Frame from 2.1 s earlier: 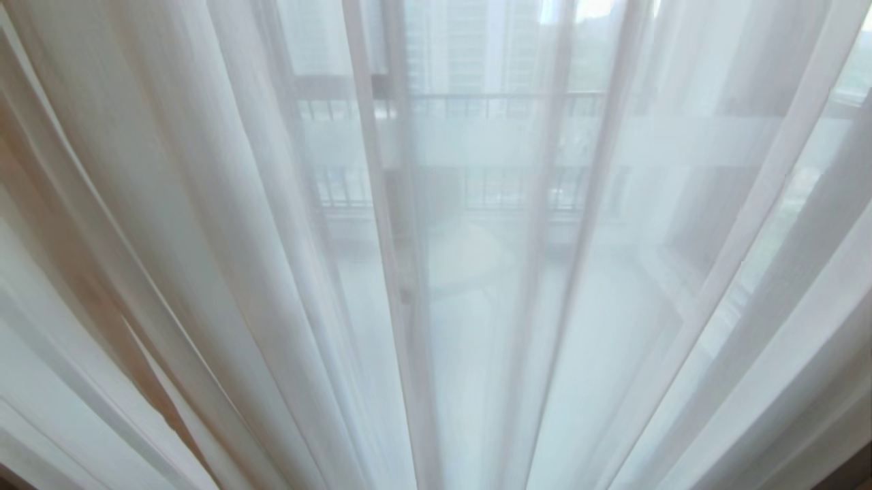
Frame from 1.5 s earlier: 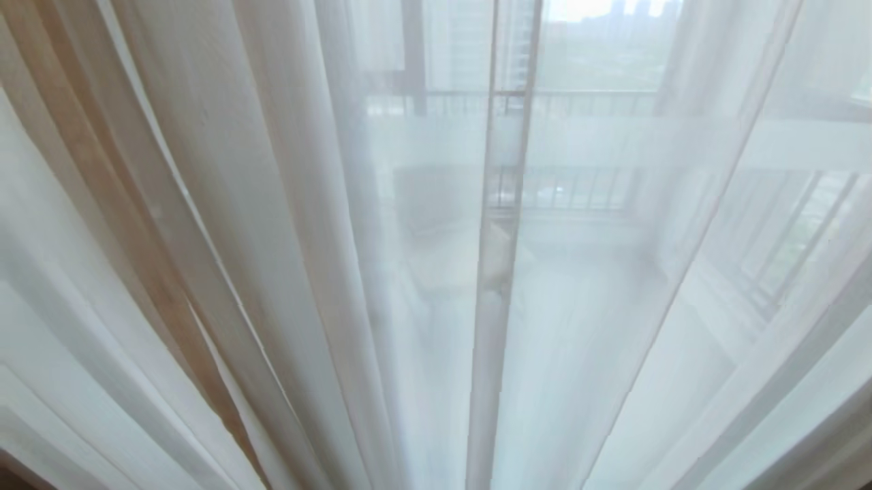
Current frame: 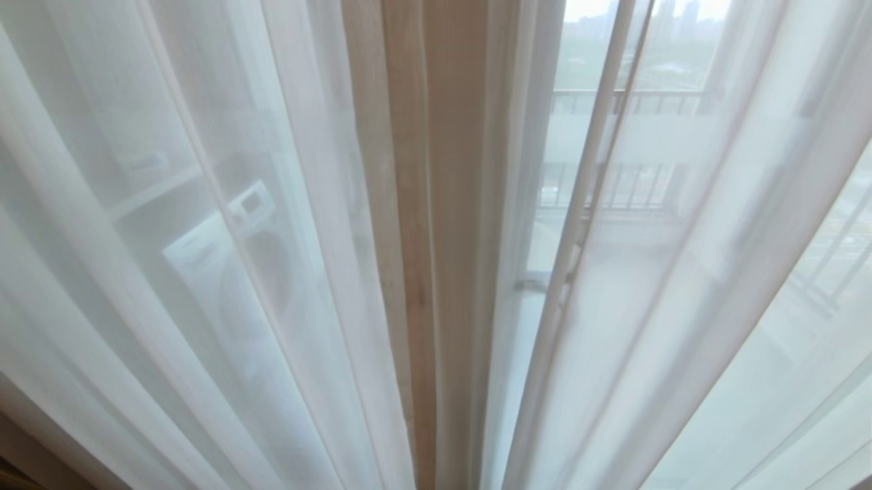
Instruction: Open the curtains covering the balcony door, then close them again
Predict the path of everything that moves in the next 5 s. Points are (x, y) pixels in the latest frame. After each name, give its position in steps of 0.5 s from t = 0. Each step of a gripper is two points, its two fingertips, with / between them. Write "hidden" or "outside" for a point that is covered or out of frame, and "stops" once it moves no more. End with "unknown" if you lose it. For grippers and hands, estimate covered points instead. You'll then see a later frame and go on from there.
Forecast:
brown curtain: (38, 456) (44, 454) (46, 442) (44, 447) (52, 438) (59, 424) (66, 411) (68, 406) (60, 419) (49, 436) (38, 452)

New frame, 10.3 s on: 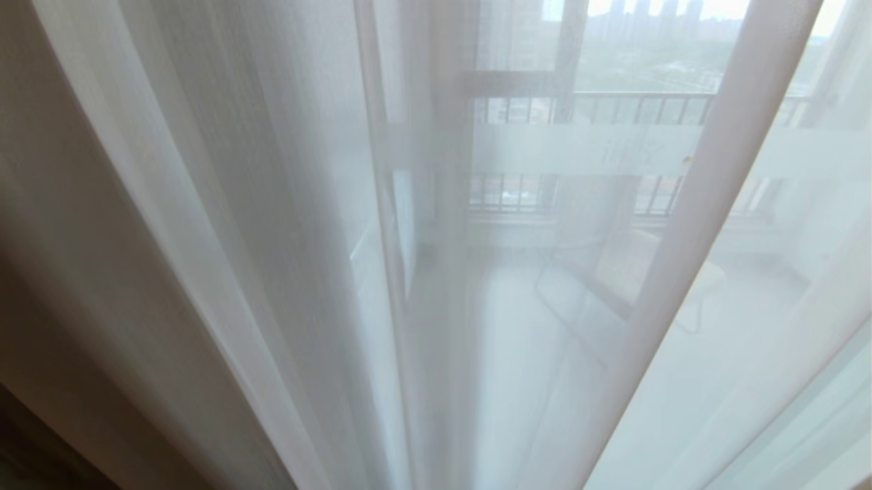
brown curtain: (37, 455) (38, 453) (41, 451) (42, 447) (63, 421) (72, 404) (86, 364) (100, 330) (122, 298) (142, 284) (161, 275)
left gripper: outside outside outside outside outside outside outside outside (93, 16)/(90, 30) (142, 33)/(139, 46) (209, 56)/(207, 68)

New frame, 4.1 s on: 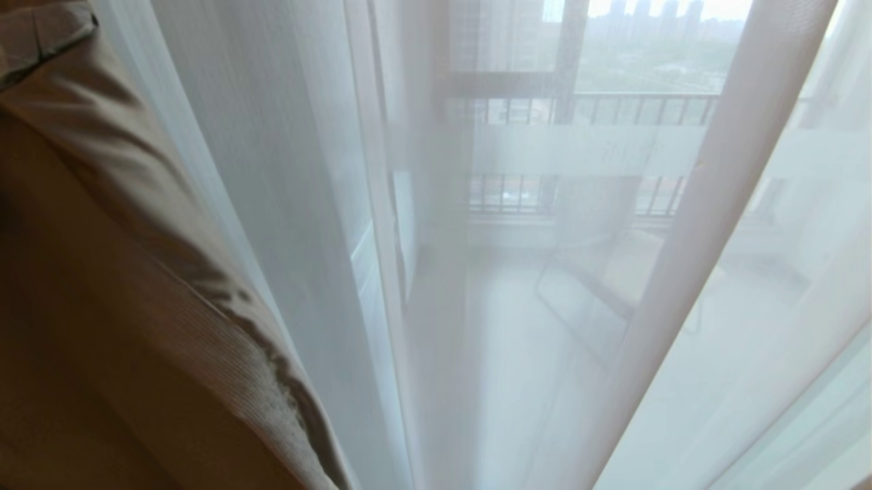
brown curtain: (128, 290) (147, 282) (166, 273) (185, 265) (200, 261) (217, 258) (232, 255) (247, 253) (257, 251) (252, 252) (216, 261)
left gripper: (93, 16)/(90, 30) (160, 39)/(157, 52) (227, 62)/(225, 74) (292, 82)/(290, 93) (326, 61)/(324, 73) (363, 40)/(362, 52) (404, 32)/(402, 44) (448, 38)/(444, 48) (475, 37)/(471, 47) (463, 42)/(460, 53) (360, 57)/(358, 68)

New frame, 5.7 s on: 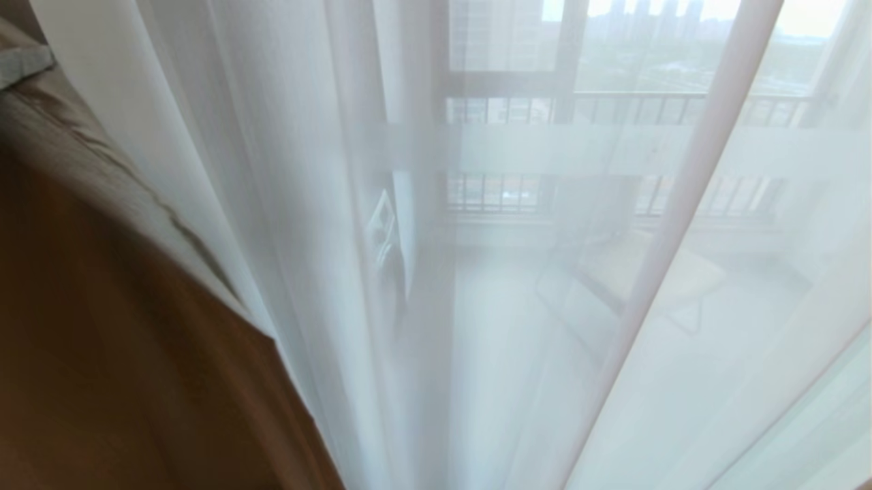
brown curtain: (125, 324) (84, 385) (44, 445) (37, 454) stops
left gripper: (50, 56)/(49, 65) outside outside outside outside outside outside outside outside (88, 351)/(84, 361) (104, 426)/(105, 436)

